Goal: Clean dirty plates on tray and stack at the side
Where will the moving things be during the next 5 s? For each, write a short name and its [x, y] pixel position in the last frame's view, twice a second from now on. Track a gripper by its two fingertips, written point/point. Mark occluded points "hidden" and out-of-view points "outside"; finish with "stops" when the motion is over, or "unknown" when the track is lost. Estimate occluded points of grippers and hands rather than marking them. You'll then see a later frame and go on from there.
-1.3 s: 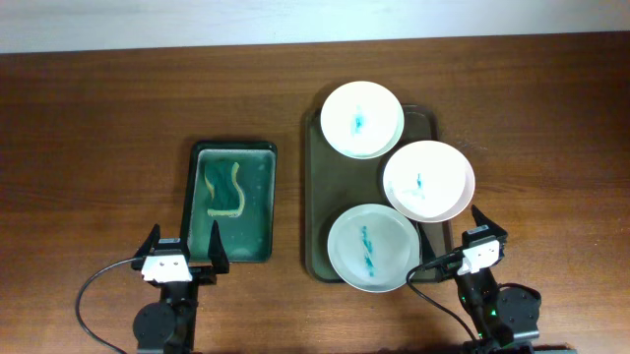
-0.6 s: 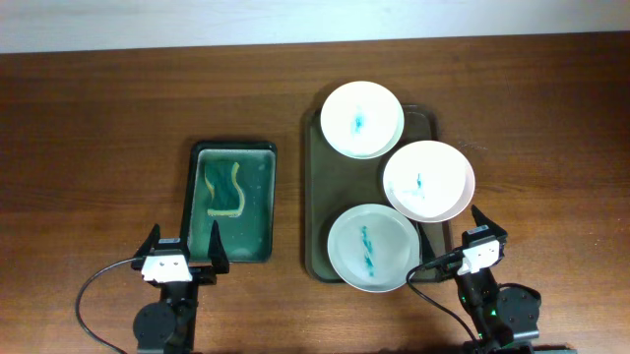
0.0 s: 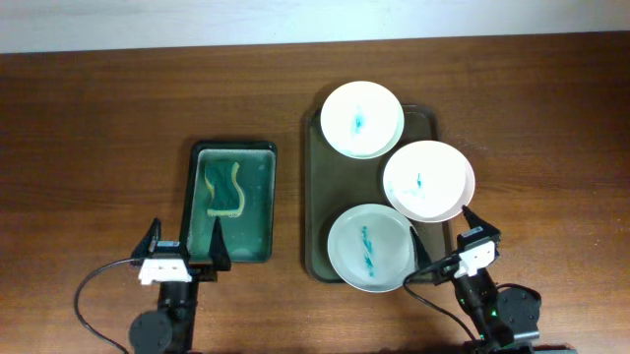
green and yellow sponge: [224, 189] [225, 190] [225, 191] [225, 193] [223, 188] [237, 174] [285, 186] [354, 214] [335, 219] [367, 225] [338, 210]
pale blue plate: [373, 248] [373, 248] [373, 248] [373, 248] [373, 248] [368, 237] [359, 220] [358, 219] [357, 221] [358, 211] [355, 207]
pale pink plate: [428, 181] [428, 181] [428, 181] [428, 181] [428, 181] [430, 178] [432, 173] stops
robot's left gripper: [161, 220]/[216, 220] [158, 168]/[219, 172] [199, 179]/[244, 177] [215, 196]/[236, 192] [222, 197]/[223, 197] [239, 171]/[239, 171] [294, 174]/[294, 174] [361, 216]/[361, 216] [336, 224]/[336, 224] [372, 224]/[372, 224] [319, 208]/[319, 208]
robot's right gripper: [413, 227]/[461, 207] [415, 224]/[461, 204] [401, 193]/[430, 189] [404, 198]/[428, 195] [423, 217]/[449, 222] [413, 243]/[427, 246] [399, 225]/[399, 225] [399, 225]/[399, 225] [398, 225]/[398, 225] [398, 219]/[398, 220] [394, 219]/[394, 219]

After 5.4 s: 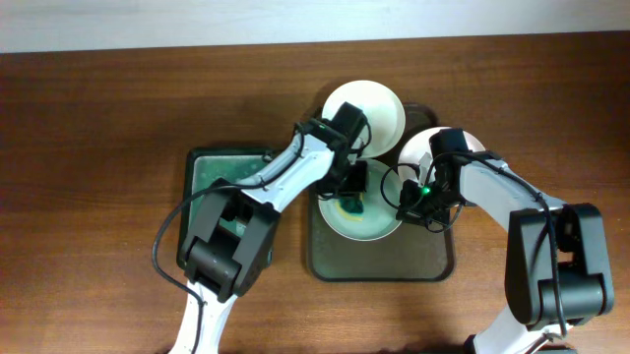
green and yellow sponge: [351, 195] [306, 196] [261, 198] [225, 199] stops
pale blue plate: [361, 200] [364, 203] [368, 206] [373, 207] [384, 196] [382, 181] [382, 181] [383, 181] [394, 182] [493, 188] [546, 199]
robot's left gripper: [357, 196]/[357, 196] [353, 205]/[353, 205] [274, 168]/[274, 168] [216, 197]/[232, 194] [189, 172]/[239, 161] stops
robot's right gripper: [398, 218]/[398, 219] [398, 218]/[398, 218] [394, 215]/[397, 216] [423, 204]/[423, 204] [424, 201]/[424, 201] [421, 186]/[421, 186] [421, 186]/[422, 185] [422, 185]/[422, 185] [418, 191]/[418, 191] [577, 208]/[577, 208] [560, 199]/[567, 216]

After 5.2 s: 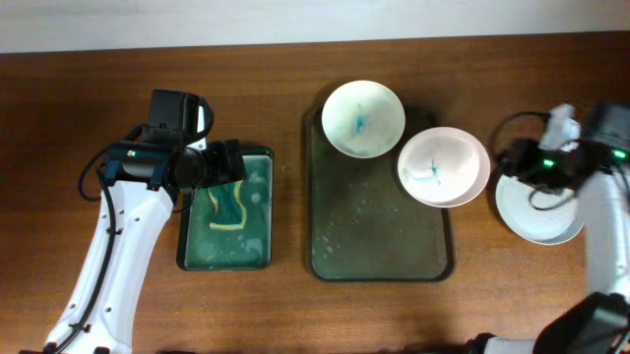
green and yellow sponge: [227, 203] [227, 203] [227, 203] [227, 199] [225, 191] [223, 183] [231, 178] [243, 177] [264, 178] [360, 192] [362, 200]
pale pink plate: [444, 167] [418, 183] [392, 199] [376, 208] stops
robot's left gripper: [190, 172]/[240, 161] [190, 173]/[240, 161] [190, 173]/[240, 161] [200, 172]/[234, 165] [229, 205]/[229, 205] [222, 184]/[222, 184] [236, 178]/[236, 178] [244, 178]/[244, 178] [263, 170]/[263, 170] [375, 203]/[375, 203] [339, 197]/[339, 197]
robot's right gripper: [498, 159]/[519, 169] [481, 176]/[481, 176] [422, 214]/[423, 214] [415, 199]/[425, 199] [414, 203]/[426, 203] [414, 203]/[426, 203] [415, 207]/[427, 207] [416, 207]/[429, 207] [413, 205]/[424, 206] [416, 214]/[416, 214] [412, 215]/[413, 215]

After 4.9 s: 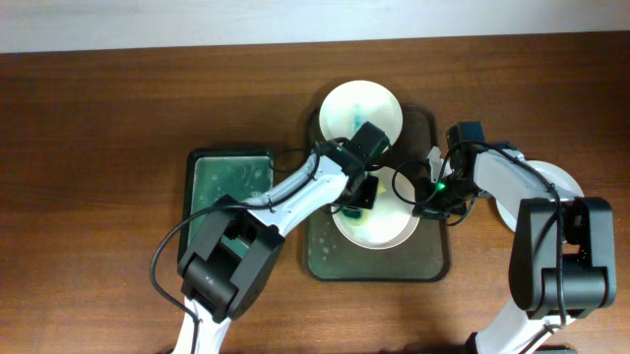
green and yellow sponge: [360, 202] [369, 196] [377, 210] [336, 187] [245, 165] [226, 201] stops
pale pink plate: [375, 207] [376, 204] [373, 204] [372, 205] [372, 205] [372, 205] [379, 196] [379, 195] [373, 185] [378, 177] [380, 175]
robot's left gripper: [354, 201]/[354, 201] [371, 193]/[371, 193] [388, 216]/[388, 216] [332, 190]/[332, 190] [244, 162]/[244, 162] [221, 202]/[230, 200] [194, 183]/[244, 170] [185, 180]/[239, 164] stops
robot's right gripper: [414, 215]/[415, 215] [413, 215]/[414, 216] [414, 215]/[414, 215] [412, 215]/[412, 215] [412, 215]/[412, 215] [412, 214]/[412, 214] [424, 200]/[424, 200] [429, 190]/[429, 190] [414, 185]/[414, 185] [420, 178]/[420, 178] [420, 178]/[421, 178]

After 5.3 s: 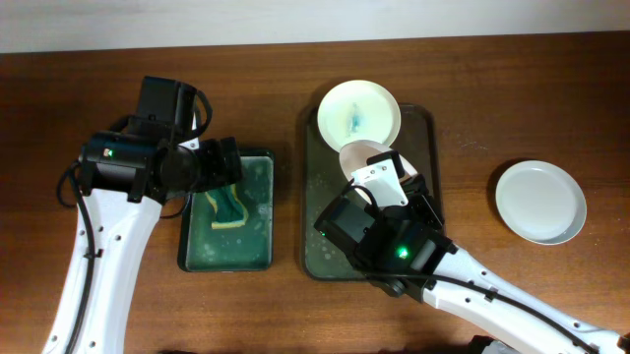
pale pink plate: [380, 175] [380, 174] [451, 177] [538, 182] [539, 190] [541, 198] stops
cream white plate: [358, 118] [358, 118] [358, 118] [359, 118] [360, 118] [361, 119] [378, 173] [378, 199] stops
robot's left gripper: [186, 180]/[240, 164] [186, 180]/[240, 164] [186, 180]/[240, 164] [186, 180]/[240, 164] [186, 180]/[240, 164] [186, 180]/[240, 164] [186, 180]/[240, 164] [186, 180]/[240, 164] [200, 207]/[234, 198] [232, 212]/[232, 212] [210, 209]/[239, 204]
robot's right gripper: [420, 178]/[421, 178] [420, 178]/[421, 178] [466, 174]/[467, 174] [572, 234]/[573, 236] [491, 137]/[514, 148] [387, 132]/[405, 133] [416, 170]/[416, 170] [410, 210]/[422, 215] [417, 191]/[436, 194] [427, 193]/[447, 197] [427, 202]/[447, 208]

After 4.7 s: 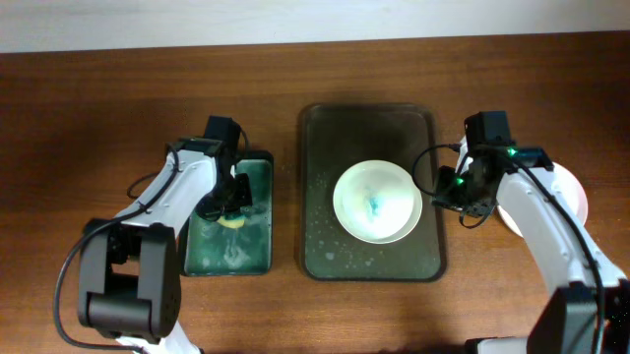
green and yellow sponge: [229, 204] [230, 206] [249, 188] [268, 169] [318, 164] [336, 183] [356, 196] [380, 195] [365, 198] [334, 177] [286, 173]
robot's left gripper: [231, 209]/[231, 209] [209, 192]/[234, 188] [229, 204]/[229, 204] [241, 159]/[241, 159] [320, 154]/[320, 154] [379, 199]/[379, 199] [346, 187]/[346, 187] [396, 198]/[396, 198] [359, 193]/[359, 193] [335, 178]/[335, 178] [260, 143]/[260, 143]
robot's right gripper: [432, 199]/[451, 204] [427, 202]/[447, 208] [427, 202]/[448, 208] [419, 196]/[435, 197] [413, 204]/[414, 204] stops

